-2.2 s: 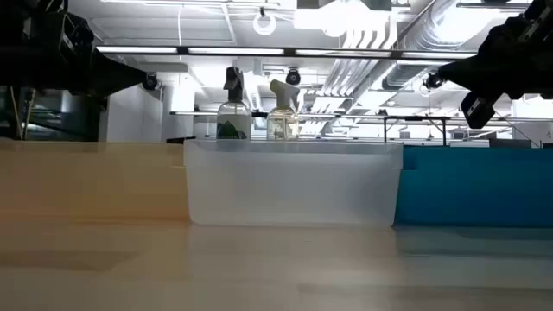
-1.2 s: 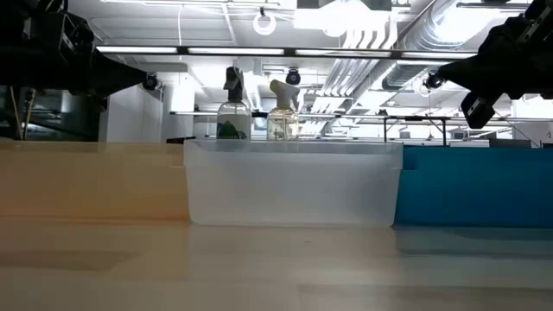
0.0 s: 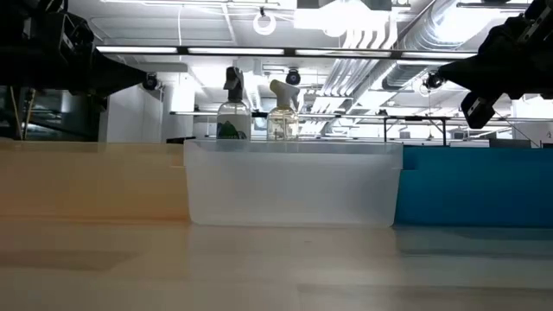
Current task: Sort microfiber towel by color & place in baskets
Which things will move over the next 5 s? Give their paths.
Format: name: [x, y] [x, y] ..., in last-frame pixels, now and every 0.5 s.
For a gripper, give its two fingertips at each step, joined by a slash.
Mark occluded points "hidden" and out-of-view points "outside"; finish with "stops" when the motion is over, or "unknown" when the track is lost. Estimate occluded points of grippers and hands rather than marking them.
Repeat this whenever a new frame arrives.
yellow towel: hidden hidden hidden hidden hidden hidden hidden [156, 30] [128, 84] [101, 138] [73, 192]
robot's left gripper: [146, 78]/[146, 78] outside [142, 92]/[147, 91] [126, 141]/[142, 143] [137, 171]/[148, 176] [134, 175]/[137, 177] [146, 92]/[146, 92] outside [117, 24]/[117, 24] [94, 76]/[94, 76] [101, 108]/[96, 100]

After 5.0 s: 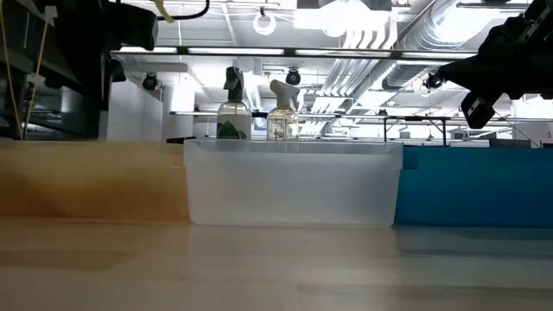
yellow towel: hidden hidden hidden hidden hidden [104, 37] [139, 74] [79, 147] stops
robot's left gripper: [101, 108]/[96, 100] outside outside outside outside outside [119, 46]/[119, 46] [80, 122]/[79, 120] [170, 40]/[170, 20] [196, 17]/outside [212, 12]/outside
robot's right gripper: [440, 73]/[440, 73] [440, 73]/[440, 73] [440, 73]/[440, 73] [440, 73]/[440, 73] [440, 73]/[440, 73] [440, 73]/[440, 73] [440, 73]/[440, 73] [440, 73]/[440, 73] [440, 73]/[440, 73] [437, 32]/[437, 32] [405, 48]/[405, 48]

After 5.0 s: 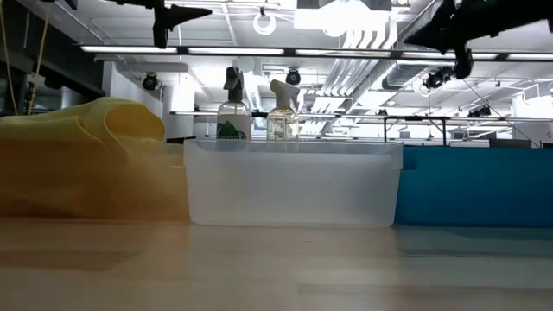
yellow towel: hidden hidden hidden hidden hidden [434, 89] [346, 56] [260, 52] [299, 55] [266, 48] [227, 61]
robot's left gripper: [212, 12]/outside outside outside [183, 3]/outside outside outside outside outside outside outside outside
robot's right gripper: [405, 48]/[405, 48] [426, 140]/[437, 144] [451, 177]/[475, 175] [461, 199]/[476, 196] [462, 125]/[462, 125] outside outside outside outside outside outside

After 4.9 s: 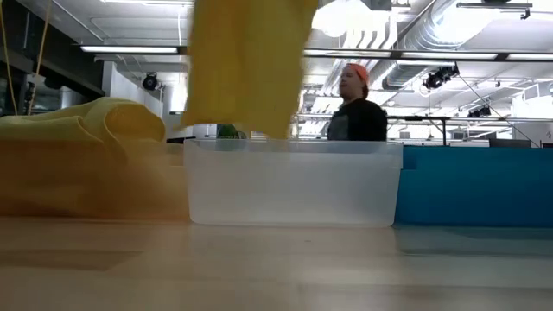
yellow towel: [81, 144] [81, 144] [73, 156] [66, 164] [61, 168] stops
yellow towel: [247, 62] [147, 57] [104, 91] [92, 122] [84, 136] [79, 133] stops
green towel: hidden hidden hidden hidden hidden hidden hidden hidden hidden [123, 141] [156, 47]
robot's left gripper: outside outside [125, 70]/[125, 70] [104, 178]/[104, 178] [114, 181]/[111, 181] [125, 117]/[111, 108] [115, 139]/[122, 139] [116, 179]/[126, 183] [115, 195]/[118, 197] [133, 122]/[133, 122] outside

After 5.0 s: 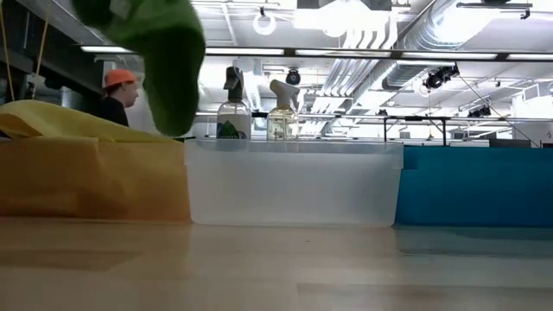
green towel: [156, 47] [209, 41] [271, 40] [365, 57] [445, 111] [492, 145] [491, 149] [490, 155] [489, 168] [487, 175] [487, 175]
robot's right gripper: outside outside outside [349, 20]/[349, 20] [447, 84]/[447, 84] [475, 130]/[478, 132] [409, 67]/[426, 84] [525, 70]/[526, 72] [515, 157]/[515, 157] [507, 168]/[507, 168] [441, 108]/[444, 108]

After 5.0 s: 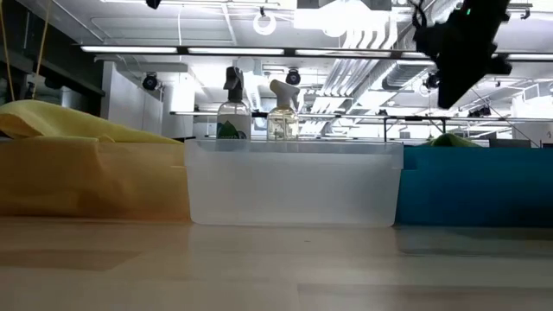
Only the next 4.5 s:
pink towel: hidden hidden hidden [390, 142] [351, 148] [312, 154] [300, 171] [295, 190] stops
robot's right gripper: [441, 108]/[444, 108] [423, 154]/[440, 158] [431, 192]/[438, 191] [375, 77]/[376, 78] [318, 11]/[318, 11] [304, 99]/[304, 99] [278, 78]/[290, 101] [461, 87]/[453, 107] outside outside

